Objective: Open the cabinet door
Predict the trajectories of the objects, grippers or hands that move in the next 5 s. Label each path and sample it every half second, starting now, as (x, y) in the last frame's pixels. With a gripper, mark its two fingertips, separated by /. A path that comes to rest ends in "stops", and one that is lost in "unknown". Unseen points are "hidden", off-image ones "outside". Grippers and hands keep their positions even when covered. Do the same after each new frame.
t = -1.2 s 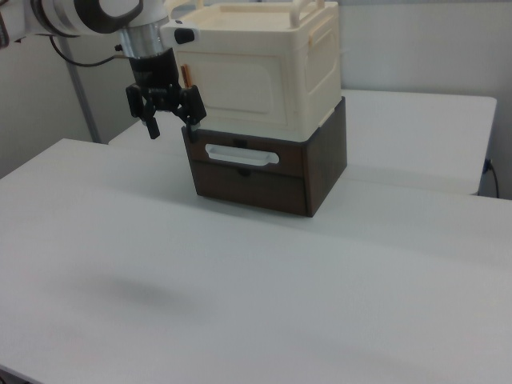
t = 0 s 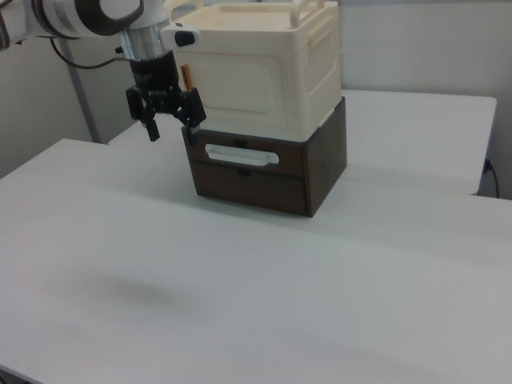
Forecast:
gripper: (194, 144)/(158, 140) (200, 133)/(165, 130) (205, 113)/(173, 108) (204, 91)/(173, 85) (198, 85)/(168, 81) (199, 81)/(171, 81) (197, 80)/(177, 80) (193, 82)/(184, 81) (189, 83)/(185, 83) (184, 90)/(179, 90) (183, 124)/(162, 123)

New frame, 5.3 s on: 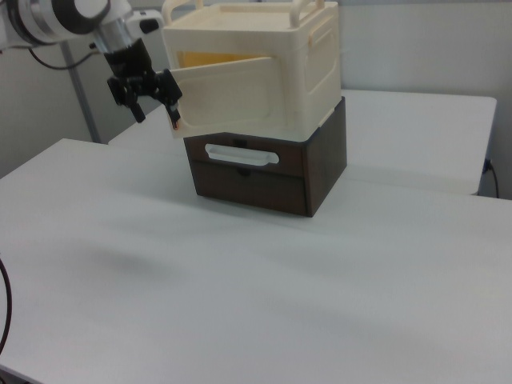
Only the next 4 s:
cream cabinet door with orange handle: (225, 97) (224, 97) (224, 97) (226, 102) (234, 109) (281, 118) (270, 118) (256, 118) (257, 119)
gripper: (176, 120)/(145, 121) (175, 75)/(141, 76) (172, 44)/(138, 47) (178, 66)/(146, 68) (201, 95)/(167, 98) (198, 117)/(163, 119) (192, 138)/(156, 135) (189, 147)/(154, 142) (191, 147)/(156, 142)

